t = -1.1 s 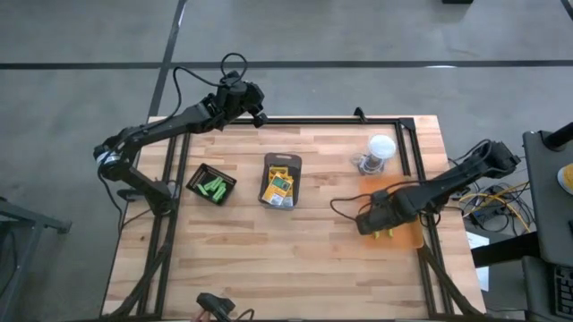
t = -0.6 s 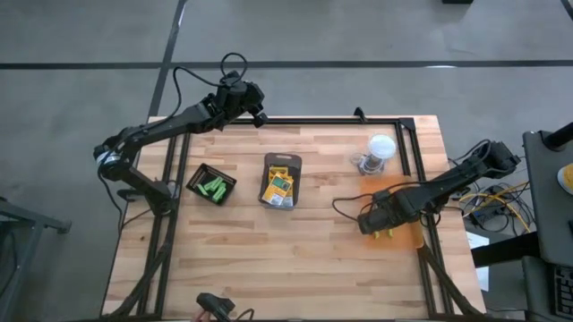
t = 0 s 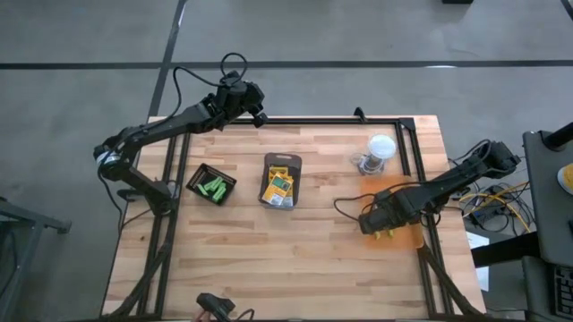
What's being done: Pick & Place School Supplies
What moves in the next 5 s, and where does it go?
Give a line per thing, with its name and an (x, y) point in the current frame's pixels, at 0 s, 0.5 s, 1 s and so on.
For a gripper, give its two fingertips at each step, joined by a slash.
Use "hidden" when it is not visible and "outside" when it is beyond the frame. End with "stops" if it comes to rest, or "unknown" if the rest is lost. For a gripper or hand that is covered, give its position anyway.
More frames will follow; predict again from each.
robot's left gripper: (257, 87)/(263, 95) (265, 89)/(270, 97) (263, 77)/(268, 87) (229, 86)/(234, 96) (237, 133)/(236, 144) (246, 140)/(245, 150) (233, 145)/(232, 155) (228, 156)/(227, 165) (223, 161)/(222, 170) (227, 168)/(225, 175) (228, 172)/(227, 179)
robot's right gripper: (379, 226)/(388, 225) (361, 203)/(369, 201) (367, 143)/(373, 134) (371, 144)/(375, 134) (354, 178)/(354, 167) (361, 188)/(359, 178) (376, 183)/(374, 175) (389, 178)/(386, 169) (387, 181)/(385, 173) (387, 185)/(384, 177) (389, 185)/(386, 178)

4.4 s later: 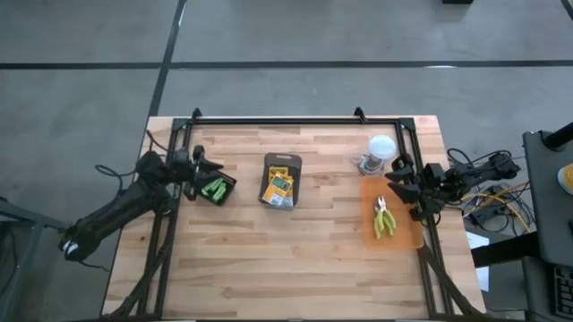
robot's right gripper: (387, 184)/(384, 175) (392, 183)/(389, 176) (379, 192)/(377, 184) (369, 201)/(368, 195) stops

